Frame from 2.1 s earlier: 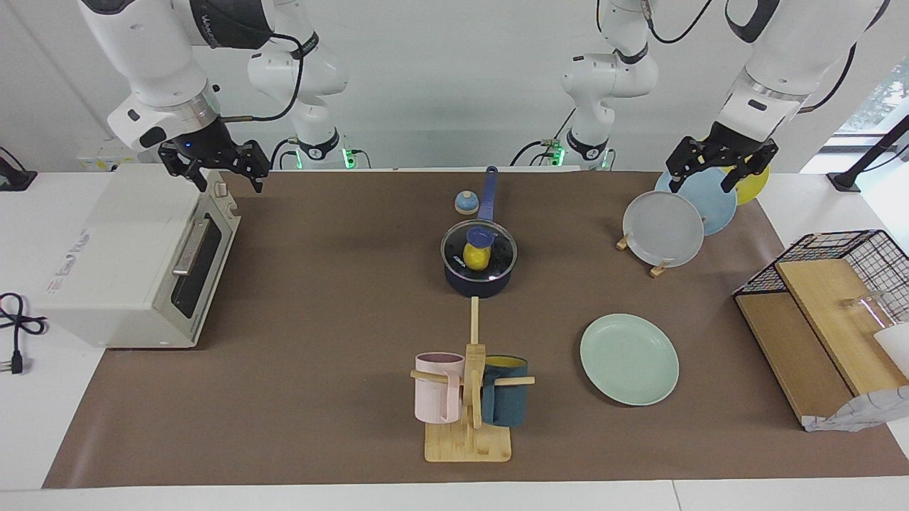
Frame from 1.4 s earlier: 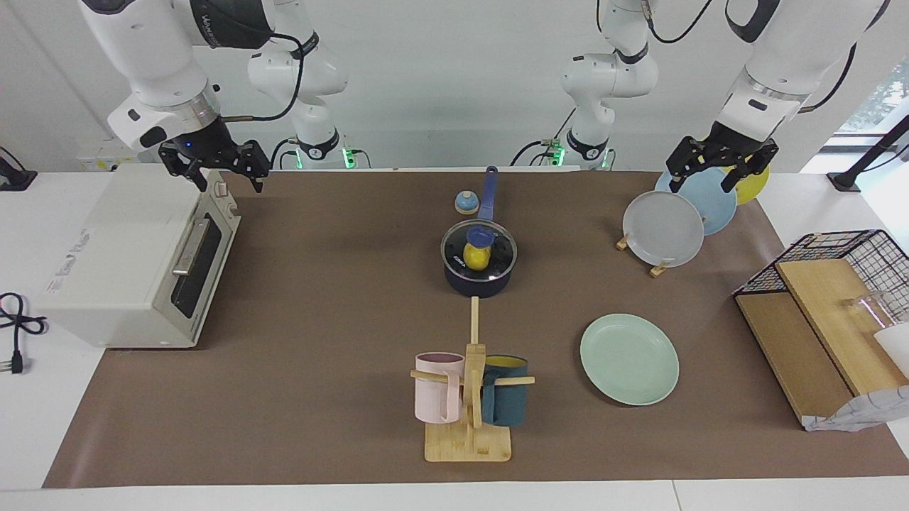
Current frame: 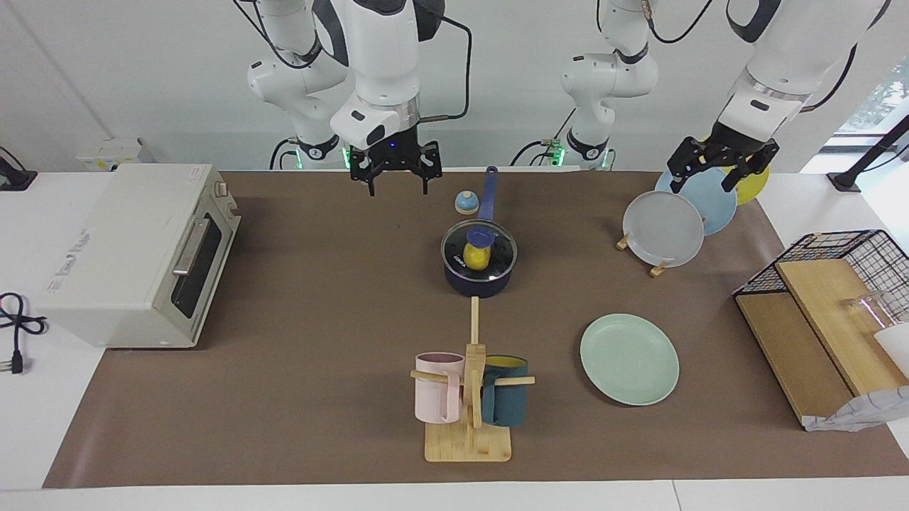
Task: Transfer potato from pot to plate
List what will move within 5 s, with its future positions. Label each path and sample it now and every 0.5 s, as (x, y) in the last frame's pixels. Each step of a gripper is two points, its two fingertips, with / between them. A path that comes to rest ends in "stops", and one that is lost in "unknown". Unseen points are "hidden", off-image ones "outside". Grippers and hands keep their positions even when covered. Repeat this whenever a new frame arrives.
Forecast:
glass lid with blue knob: (479, 248) (479, 248) (479, 248) (479, 248) (479, 248) (478, 248) (476, 246) (473, 244) (375, 269) (299, 291) (292, 294)
robot's left gripper: (680, 189)/(728, 186) (679, 189)/(726, 186) (677, 189)/(724, 186) (676, 189)/(724, 186) (675, 190)/(722, 187) (675, 191)/(722, 187) (675, 191)/(722, 187) (675, 191)/(722, 188) (588, 210)/(632, 206) (466, 245)/(503, 238) (463, 253)/(499, 245)
robot's right gripper: (374, 192)/(422, 190) (440, 229)/(483, 228) (474, 227)/(513, 226) (474, 227)/(512, 225) (461, 241)/(499, 237) (462, 247)/(500, 242) (468, 246)/(494, 243) (463, 239)/(490, 236) (366, 257)/(396, 253) (261, 299)/(291, 292) (274, 293)/(302, 286)

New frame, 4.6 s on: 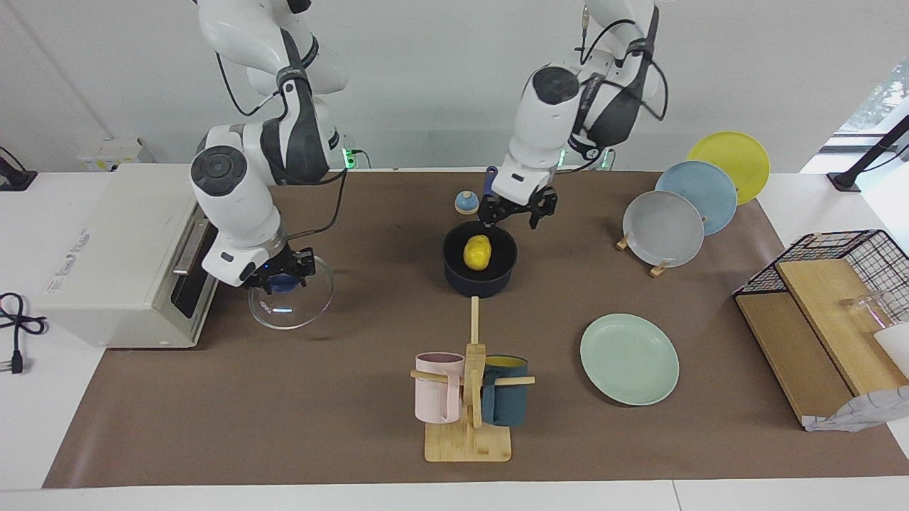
yellow potato: (477, 253) (477, 253) (477, 254) (477, 255) (490, 255) (552, 275) (635, 322) (633, 332) (632, 342) stops
robot's left gripper: (461, 250)/(497, 243) (462, 255)/(497, 248) (457, 256)/(491, 249) (462, 257)/(485, 253) (470, 259)/(494, 253) (580, 270)/(606, 262) (628, 342)/(652, 336) (626, 350)/(652, 346) (654, 325)/(695, 319) (684, 203)/(727, 198) (666, 187)/(709, 182)
robot's right gripper: (265, 297)/(294, 291) (274, 293)/(303, 285) (237, 263)/(284, 253) (225, 234)/(274, 230) (212, 197)/(264, 195) (196, 196)/(248, 196) (201, 197)/(252, 196) (204, 197)/(256, 196) (202, 194)/(253, 193) stops

